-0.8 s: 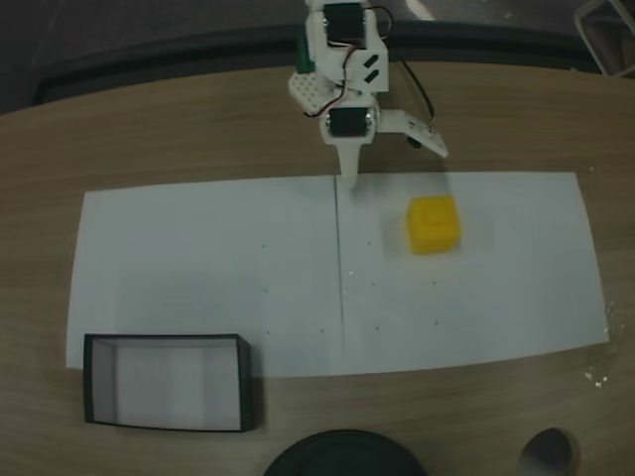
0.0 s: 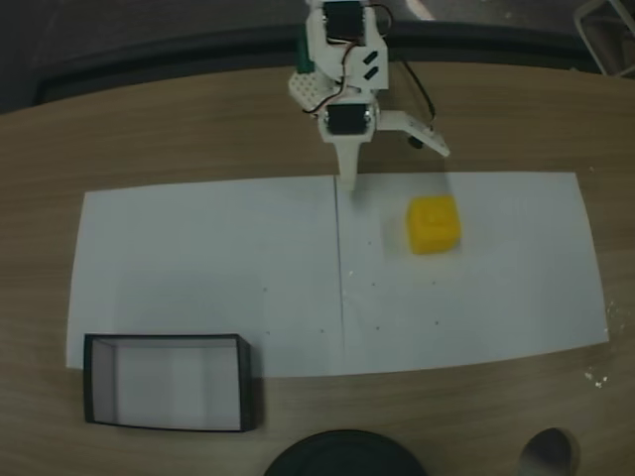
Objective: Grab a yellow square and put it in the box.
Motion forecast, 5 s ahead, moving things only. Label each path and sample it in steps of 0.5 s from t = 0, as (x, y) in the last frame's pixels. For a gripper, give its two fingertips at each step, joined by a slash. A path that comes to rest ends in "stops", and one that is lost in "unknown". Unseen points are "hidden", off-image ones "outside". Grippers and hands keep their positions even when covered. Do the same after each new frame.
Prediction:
yellow cube: (434, 224) (434, 224) (434, 224) (434, 224) (434, 224) (434, 224) (426, 231) (250, 275) (173, 344) (192, 387) (198, 395)
white robot gripper: (348, 191)/(347, 186) (384, 145)/(366, 147) (443, 169)/(400, 140) (474, 220)/(423, 162) (465, 246)/(424, 182) (450, 264)/(420, 196) (437, 258)/(417, 207) (234, 306)/(242, 267) (150, 374)/(169, 337) (162, 413)/(181, 369) (197, 361)/(197, 330)

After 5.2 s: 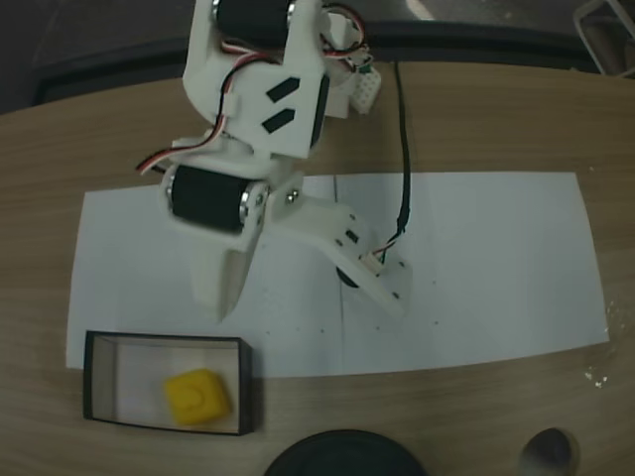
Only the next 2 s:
white robot gripper: (219, 321)/(205, 301) outside outside (349, 107)/(348, 107) (352, 168)/(351, 164)

